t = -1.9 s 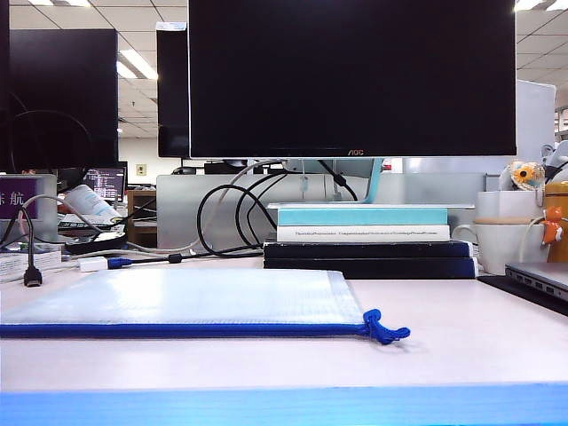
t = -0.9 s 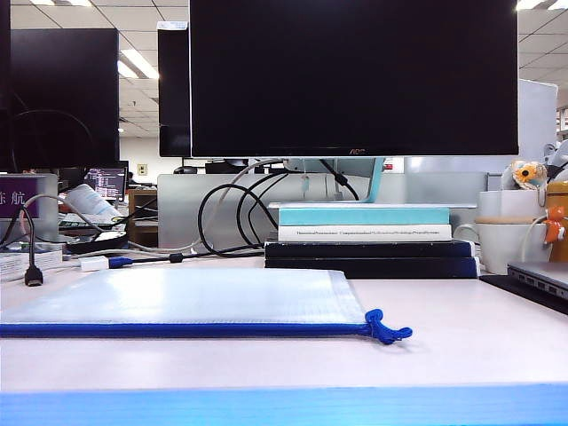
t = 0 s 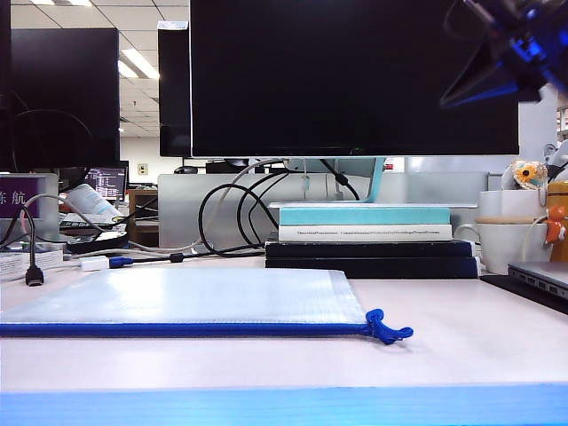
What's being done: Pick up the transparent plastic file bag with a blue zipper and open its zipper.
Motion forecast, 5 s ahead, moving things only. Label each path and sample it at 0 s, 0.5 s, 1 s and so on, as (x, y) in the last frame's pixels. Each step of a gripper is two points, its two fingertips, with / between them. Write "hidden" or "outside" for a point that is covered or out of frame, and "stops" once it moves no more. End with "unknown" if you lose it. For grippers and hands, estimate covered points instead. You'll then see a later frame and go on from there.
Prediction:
transparent mesh file bag with blue zipper: (191, 302) (191, 302) (191, 302) (191, 302) (191, 302) (191, 302) (169, 299) (155, 285) (166, 249) (166, 255) (169, 254)
robot's left gripper: outside outside (135, 100)/(178, 91) (187, 122)/(226, 112) (182, 121)/(222, 113) (182, 121)/(222, 112) (183, 121)/(223, 112) (180, 131)/(219, 125) (174, 92)/(213, 90) (182, 104)/(234, 113) (250, 141)/(304, 146)
robot's right gripper: (443, 95)/(444, 96) (411, 155)/(421, 169) (408, 187)/(426, 221) (391, 241)/(413, 277) (367, 260)/(392, 295) (369, 277)/(397, 313) (329, 295)/(355, 332) (306, 293)/(309, 299) (278, 183)/(281, 188) (268, 121)/(270, 127) (265, 79)/(267, 85)

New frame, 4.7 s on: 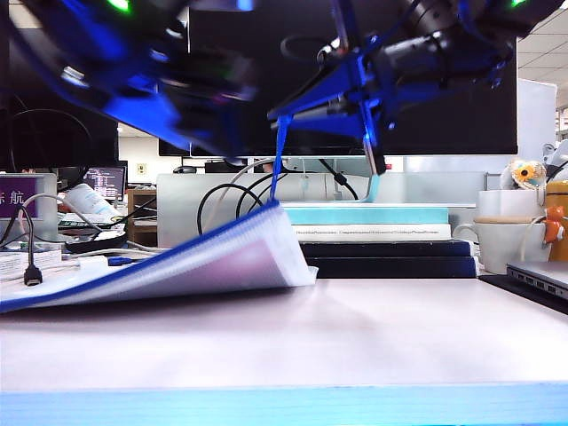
transparent mesh file bag with blue zipper: (165, 261) (174, 247) (182, 234) (179, 219) (163, 190) (157, 177) (158, 165) (163, 160) (166, 158) (183, 154) (205, 147)
robot's left gripper: (193, 137)/(245, 150) (255, 123)/(309, 128) (302, 92)/(305, 92) (302, 72)/(305, 72) (227, 2)/(229, 2) outside outside outside outside (205, 7)/(206, 7) (194, 33)/(195, 32)
robot's right gripper: (268, 108)/(269, 114) (268, 52)/(269, 59) (268, 42)/(270, 49) outside/(292, 70) outside/(360, 18) outside/(308, 44) outside/(266, 40) (231, 6)/(233, 37) (232, 29)/(232, 30) (246, 26)/(246, 27) (273, 9)/(273, 11)

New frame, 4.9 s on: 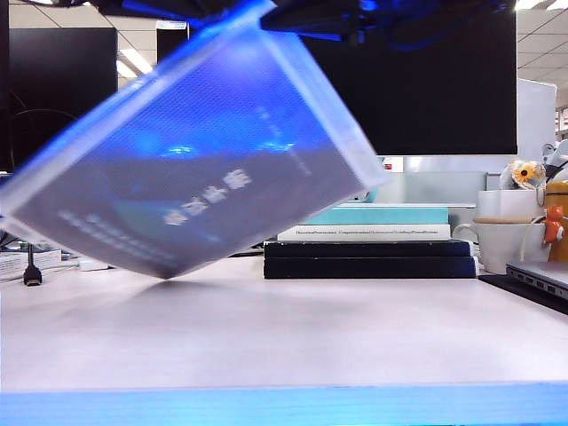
transparent mesh file bag with blue zipper: (196, 149) (229, 139) (263, 129) (262, 188) (298, 292) (306, 317) stops
robot's left gripper: (201, 21)/(202, 20) (153, 55)/(155, 54) (75, 77)/(77, 78) outside outside outside outside outside outside outside outside
robot's right gripper: (264, 11)/(265, 12) outside outside (378, 64)/(378, 65) (384, 139)/(391, 141) outside outside outside outside outside outside

